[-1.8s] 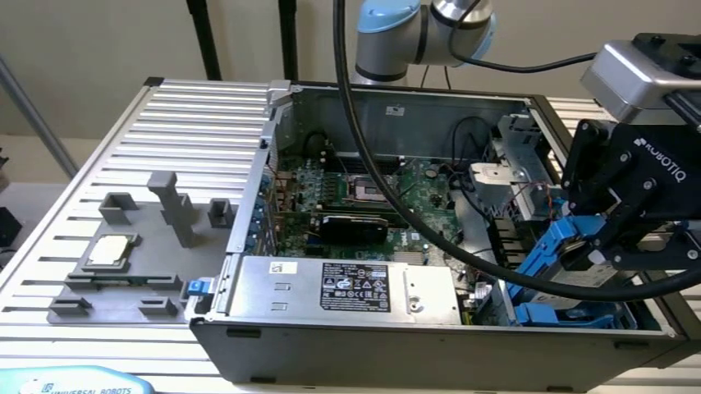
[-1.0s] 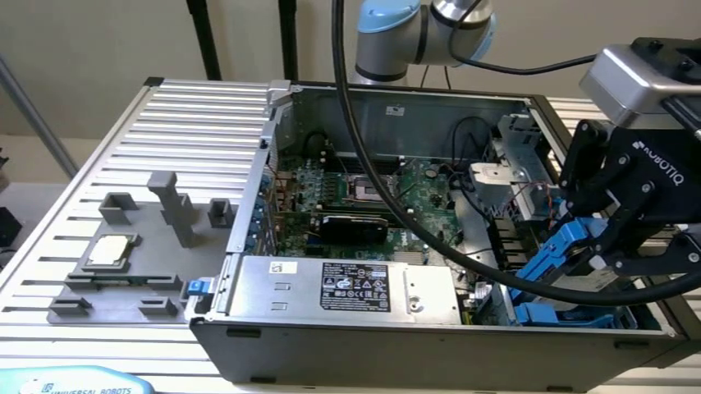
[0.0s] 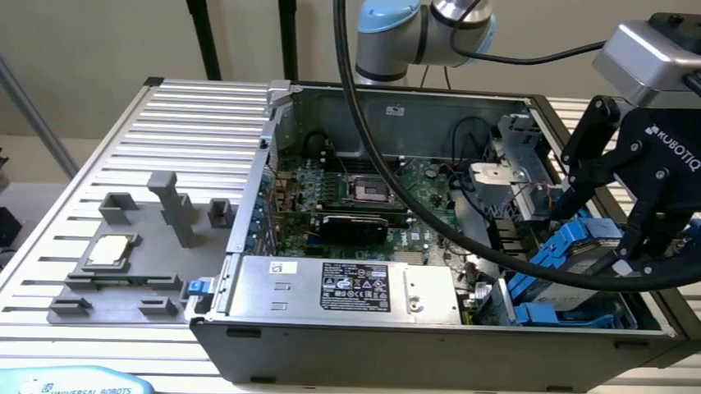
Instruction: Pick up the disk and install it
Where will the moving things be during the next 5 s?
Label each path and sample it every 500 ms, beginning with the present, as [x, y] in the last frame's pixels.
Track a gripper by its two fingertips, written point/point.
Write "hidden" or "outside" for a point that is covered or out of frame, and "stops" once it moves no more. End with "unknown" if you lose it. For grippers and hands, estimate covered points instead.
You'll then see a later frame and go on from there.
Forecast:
gripper: [560, 219]/[592, 271] [559, 218]/[593, 273] [559, 226]/[587, 272] [560, 232]/[584, 270] [564, 240]/[579, 263] [565, 239]/[579, 262] [563, 235]/[577, 258] [556, 230]/[569, 252] [552, 225]/[565, 248] stops

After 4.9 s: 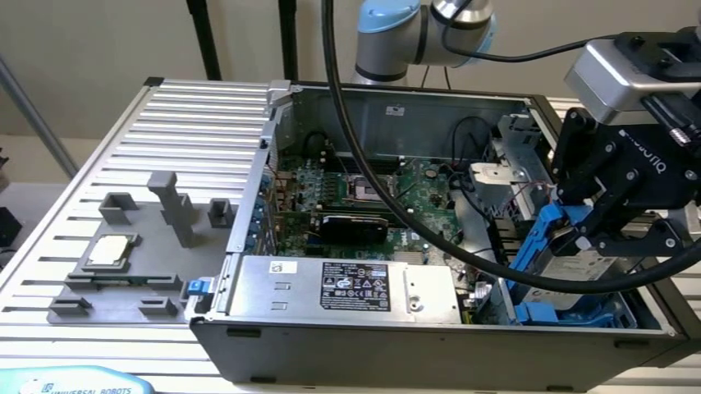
hard disk in blue caddy: [558, 263] [555, 275] [552, 287] [551, 294] stops
gripper: [549, 224]/[562, 247] [549, 224]/[562, 247] [548, 222]/[562, 247] [546, 210]/[571, 254] [549, 205]/[578, 255] [561, 203]/[591, 253] [577, 208]/[602, 248] [593, 219]/[605, 238] [609, 225]/[609, 226] stops

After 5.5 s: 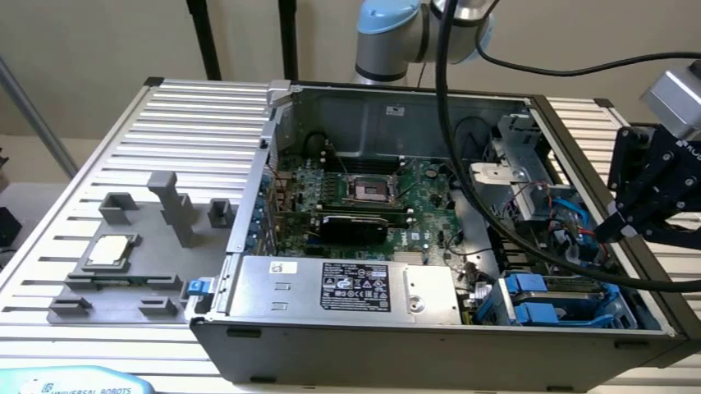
gripper: [605, 235]/[606, 235] [600, 240]/[601, 241] [590, 245]/[591, 246] [578, 247]/[581, 251] [566, 239]/[579, 261] [570, 248]/[587, 278] [578, 255]/[596, 286] [588, 253]/[605, 284] [589, 254]/[606, 285] [591, 256]/[609, 286] [597, 261]/[608, 281]

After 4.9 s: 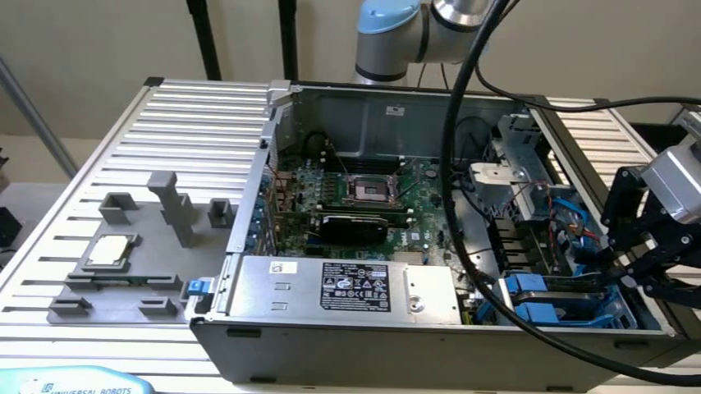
gripper: [595, 260]/[608, 282] [601, 265]/[609, 278] [603, 268]/[607, 274] [591, 268]/[594, 274] [576, 268]/[579, 275] stops

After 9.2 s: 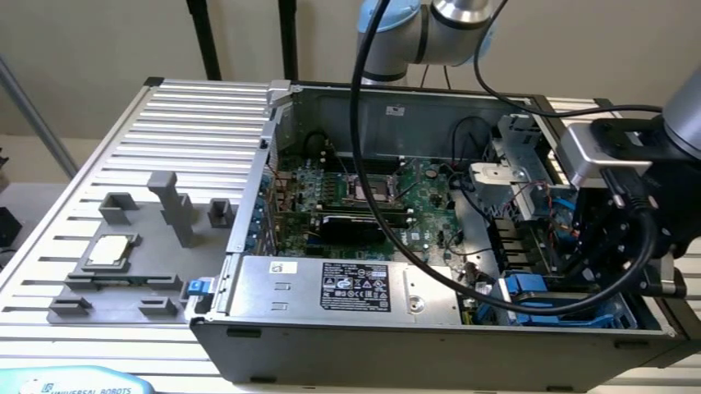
gripper: [573, 272]/[576, 278] [573, 271]/[575, 277] [573, 273]/[575, 279] [572, 274]/[574, 280] [572, 273]/[574, 280] [576, 263]/[582, 276] [587, 252]/[593, 266] [590, 245]/[596, 258] [572, 244]/[578, 257] stops

